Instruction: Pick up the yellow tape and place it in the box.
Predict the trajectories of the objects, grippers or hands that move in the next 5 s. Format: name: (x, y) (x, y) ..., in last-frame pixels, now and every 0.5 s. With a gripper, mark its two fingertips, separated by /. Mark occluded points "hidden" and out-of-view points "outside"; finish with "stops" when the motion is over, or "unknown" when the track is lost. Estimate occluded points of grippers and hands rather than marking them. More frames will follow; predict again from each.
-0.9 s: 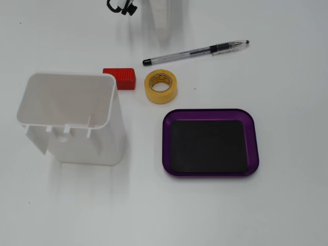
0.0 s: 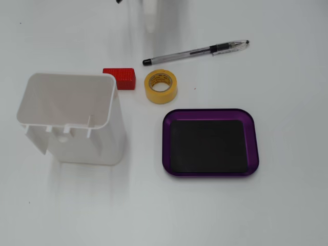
yellow tape roll: (161, 87) (161, 87) (161, 87) (161, 86) (173, 78) (211, 48) (221, 107) (221, 134) stops
white robot gripper: (151, 32)/(151, 28) outside outside (167, 83)/(166, 68) (174, 76)/(174, 70) (208, 47)/(207, 43) (218, 105)/(216, 99) (218, 129)/(217, 122) outside outside (170, 33)/(170, 30)

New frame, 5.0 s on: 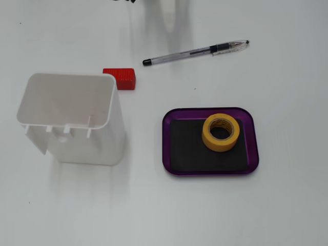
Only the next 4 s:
white robot gripper: (170, 32)/(170, 29) (170, 46)/(169, 43) (170, 41)/(170, 39) stops

